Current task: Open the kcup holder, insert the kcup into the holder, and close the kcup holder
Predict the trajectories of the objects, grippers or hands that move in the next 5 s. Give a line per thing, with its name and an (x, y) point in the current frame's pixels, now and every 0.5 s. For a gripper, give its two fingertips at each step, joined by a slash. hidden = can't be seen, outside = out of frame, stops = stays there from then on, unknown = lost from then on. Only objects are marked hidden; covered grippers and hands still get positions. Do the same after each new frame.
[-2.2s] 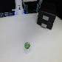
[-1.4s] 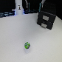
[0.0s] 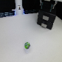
black K-cup holder drawer with silver handle: (47, 15) (47, 15) (47, 15) (47, 15) (47, 15) (47, 15) (47, 16) (46, 17) (46, 19) (45, 22) (45, 24)
robot gripper with teal fingertips: (42, 9)/(50, 12) (43, 12)/(51, 15) (43, 16)/(50, 18) (42, 19)/(49, 21) (42, 19)/(49, 21) (43, 19)/(48, 21) (42, 21)/(48, 23) (42, 22)/(48, 24) (40, 25)/(47, 27) (39, 28)/(47, 31) (38, 31)/(46, 35)

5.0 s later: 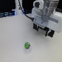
white K-cup with green lid: (27, 47) (27, 47) (27, 47) (27, 47) (27, 47) (27, 47) (27, 47) (27, 47) (29, 44) (34, 37) (39, 29)
robot gripper with teal fingertips: (38, 31)/(46, 35) (36, 31)/(45, 39) (32, 33)/(38, 43) (28, 36)/(32, 47) (27, 40)/(30, 53) (26, 43)/(28, 55) (26, 44)/(27, 54) (26, 45)/(27, 52) (28, 42)/(30, 47) (33, 33)/(36, 38) (37, 25)/(41, 30)

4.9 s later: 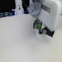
white K-cup with green lid: (38, 31) (42, 23) (46, 16) (49, 12) (49, 13) (47, 15) (46, 17) (46, 19) (45, 20) stops
robot gripper with teal fingertips: (36, 26)/(40, 31) (40, 20)/(45, 24) (43, 14)/(50, 16) (46, 11)/(53, 12) (46, 12)/(52, 14) (45, 14)/(50, 16) (44, 16)/(49, 18) (43, 18)/(49, 20) (43, 19)/(49, 22) (43, 18)/(52, 21) (42, 18)/(53, 21)

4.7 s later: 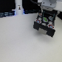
black K-cup holder drawer with silver handle: (45, 25) (45, 25) (45, 25) (45, 25) (45, 24) (45, 23) (46, 21) (46, 19) (46, 17) (47, 16) (47, 15)
robot gripper with teal fingertips: (43, 18)/(53, 20) (42, 18)/(53, 21) (40, 23)/(52, 28) (38, 30)/(50, 34) (39, 31)/(50, 35) (40, 32)/(50, 33) (44, 30)/(53, 30) (47, 27)/(56, 27) (49, 24)/(56, 23) (50, 21)/(57, 20) (52, 19)/(57, 18)

